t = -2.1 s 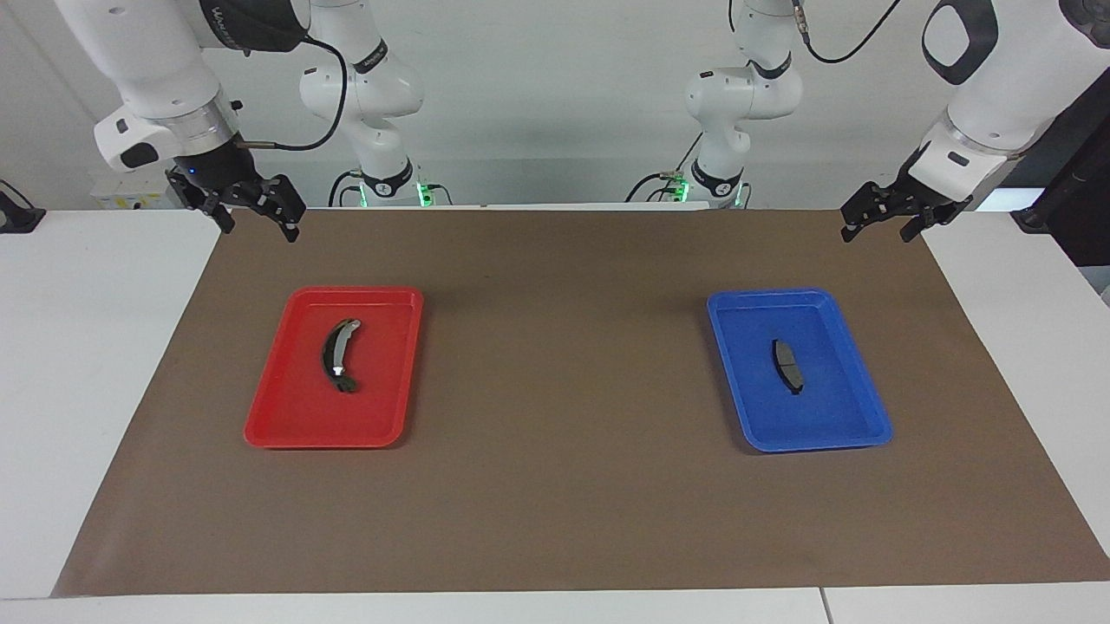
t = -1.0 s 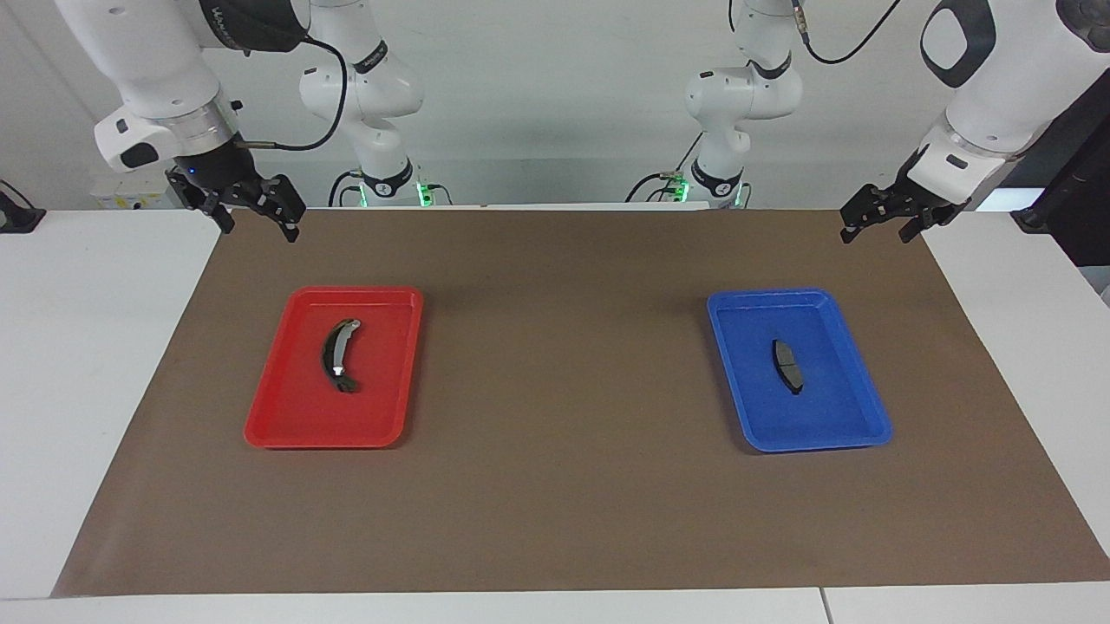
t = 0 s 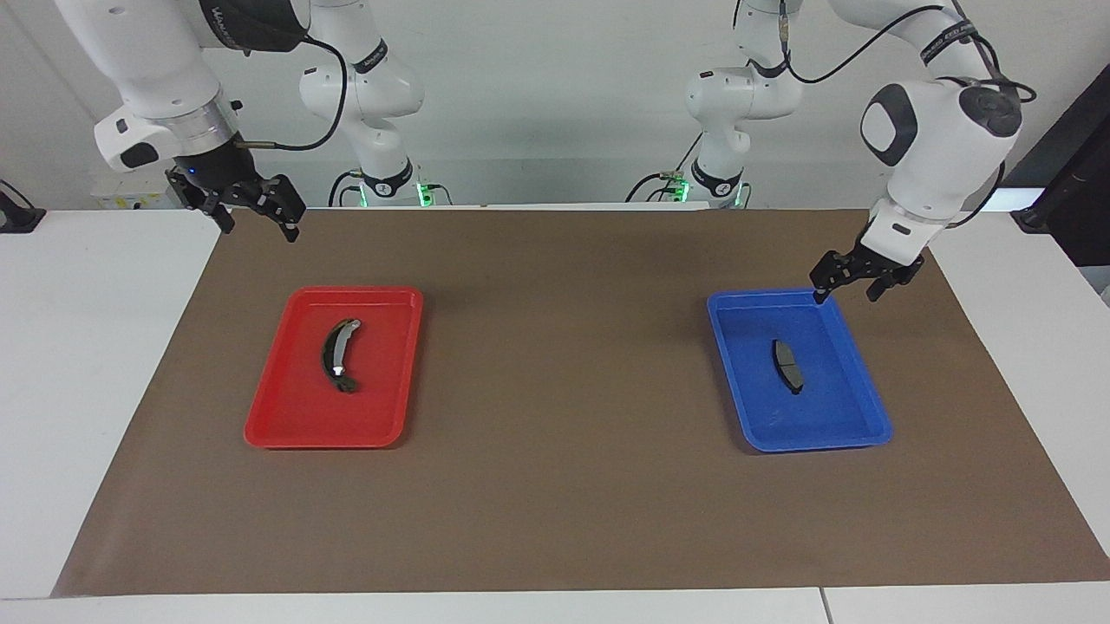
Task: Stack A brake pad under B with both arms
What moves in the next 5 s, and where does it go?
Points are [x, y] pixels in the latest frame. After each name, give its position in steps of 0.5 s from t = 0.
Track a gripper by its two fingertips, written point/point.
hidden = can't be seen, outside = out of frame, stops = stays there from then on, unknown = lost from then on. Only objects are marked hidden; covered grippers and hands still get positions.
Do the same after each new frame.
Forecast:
small dark brake pad: [787, 366] [787, 366] [787, 366] [787, 366] [794, 367] [773, 356] [700, 346] [609, 353] [578, 361] stops
robot's left gripper: [820, 301]/[870, 297] [792, 322]/[838, 319] [776, 353]/[820, 351] [769, 365]/[810, 362] [781, 366]/[799, 365] [789, 348]/[808, 347] [670, 339]/[689, 338] [595, 352]/[614, 351] [563, 361]/[588, 361] [596, 348]/[643, 344] [714, 336]/[763, 330]
robot's right gripper: [230, 228]/[290, 237] [230, 228]/[290, 237] [230, 228]/[290, 237] [230, 228]/[290, 237] [230, 228]/[290, 237] [231, 229]/[291, 237] [249, 273]/[306, 277] [288, 337]/[340, 336] [305, 351]/[353, 347] [312, 358]/[357, 354] [317, 359]/[356, 354]

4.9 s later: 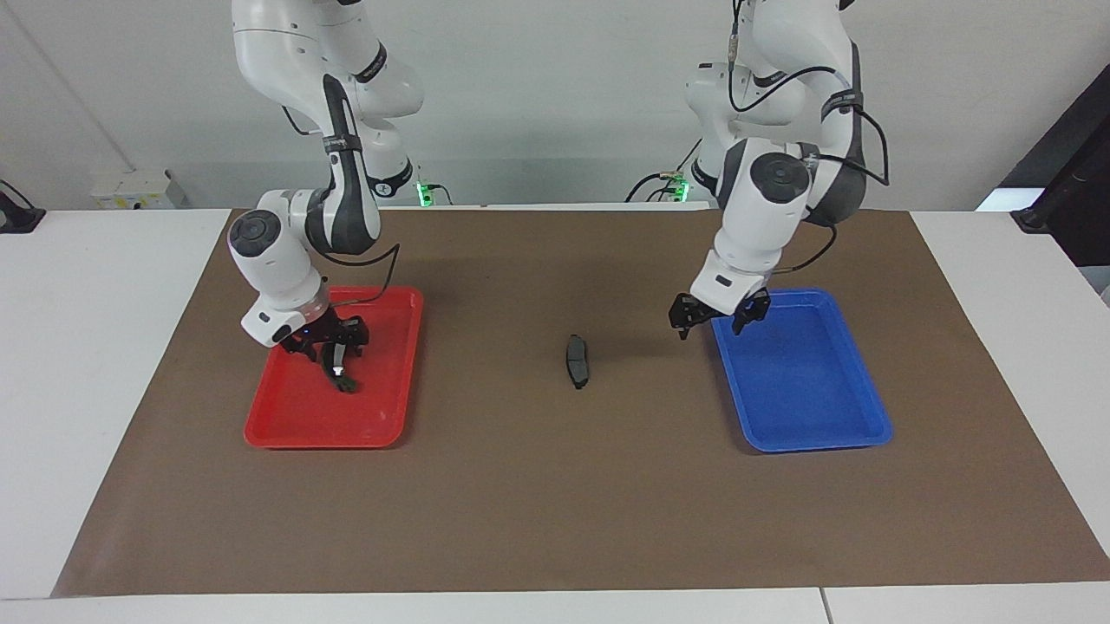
curved brake shoe: [340, 355] [342, 354] [356, 351] [438, 347] [521, 355] [559, 357] [571, 355] stops
robot's left gripper: [686, 336]/[735, 331] [803, 315]/[853, 310] [867, 267]/[921, 261] [869, 252]/[924, 247] stops
robot's right gripper: [315, 358]/[357, 354] [328, 359]/[349, 356] [334, 355]/[357, 353] [419, 346]/[442, 343] [505, 354]/[528, 354] [540, 358]/[562, 357] [550, 361]/[571, 359] [549, 361]/[570, 360] [554, 358]/[575, 357] [554, 360]/[578, 358] [541, 356]/[588, 353]

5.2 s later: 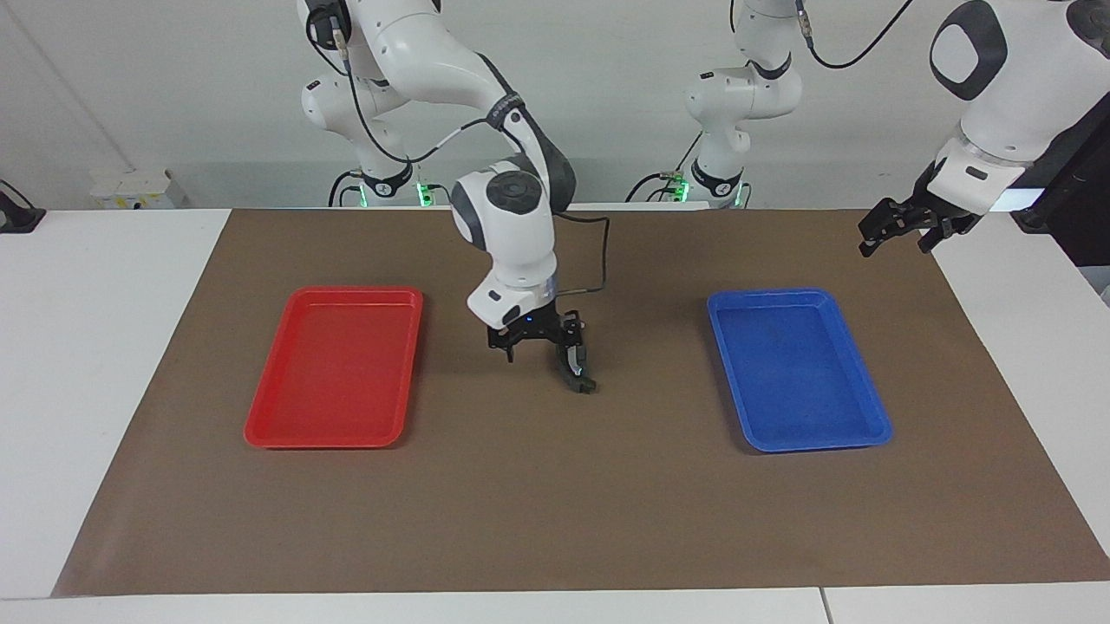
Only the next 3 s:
robot's right gripper: [513, 360]/[563, 358] [388, 348]/[447, 352] [284, 291]/[345, 297] [221, 248]/[280, 257] [218, 227]/[282, 234] [236, 223]/[299, 228] [237, 225]/[299, 229]

